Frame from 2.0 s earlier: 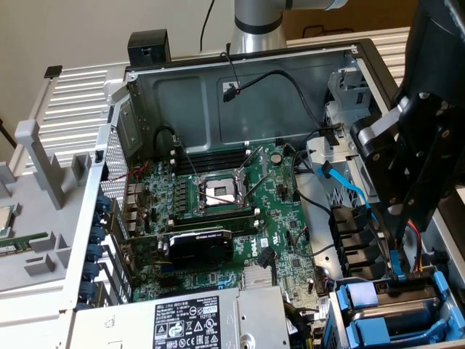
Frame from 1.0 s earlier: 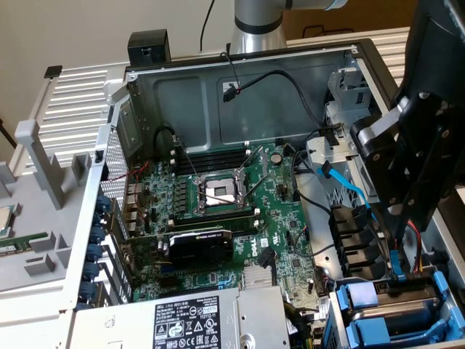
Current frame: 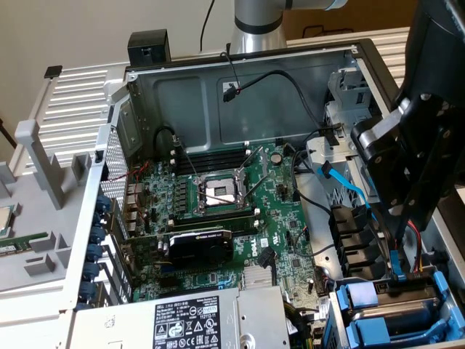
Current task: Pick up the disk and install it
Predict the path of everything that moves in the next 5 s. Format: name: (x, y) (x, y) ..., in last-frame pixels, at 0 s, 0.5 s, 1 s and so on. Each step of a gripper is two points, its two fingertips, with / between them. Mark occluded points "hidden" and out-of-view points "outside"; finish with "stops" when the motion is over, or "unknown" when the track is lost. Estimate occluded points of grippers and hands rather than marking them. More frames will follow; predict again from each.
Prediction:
black two-finger gripper: (397, 238)/(420, 231) (397, 238)/(420, 231) (398, 237)/(419, 232) (400, 237)/(416, 232) (403, 236)/(413, 233) (407, 239)/(416, 236) (409, 245)/(418, 242) (409, 254)/(417, 251) (407, 261)/(415, 259) (405, 267)/(413, 265) (403, 272)/(411, 270)

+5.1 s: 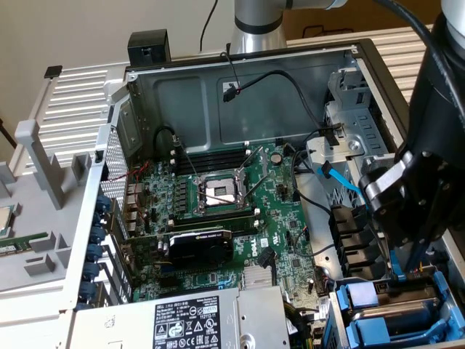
black two-finger gripper: (403, 273)/(411, 271) (403, 274)/(411, 272) (403, 275)/(411, 273) (402, 277)/(411, 275) (400, 280)/(409, 278) (399, 281)/(408, 279) (399, 282)/(407, 280) stops

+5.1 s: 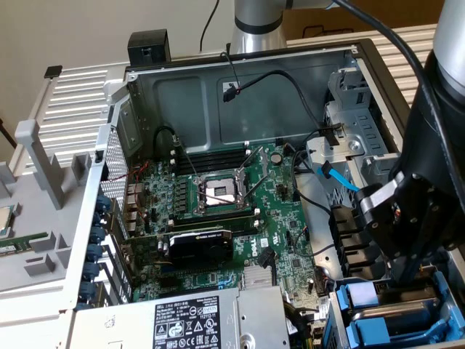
black two-finger gripper: (397, 284)/(405, 283) (397, 284)/(405, 283) (396, 285)/(405, 284) (396, 285)/(405, 284) (396, 285)/(405, 284) (396, 283)/(406, 281) (397, 280)/(407, 278) (397, 276)/(409, 274) (401, 268)/(412, 266) (406, 254)/(416, 253) (411, 243)/(420, 242)

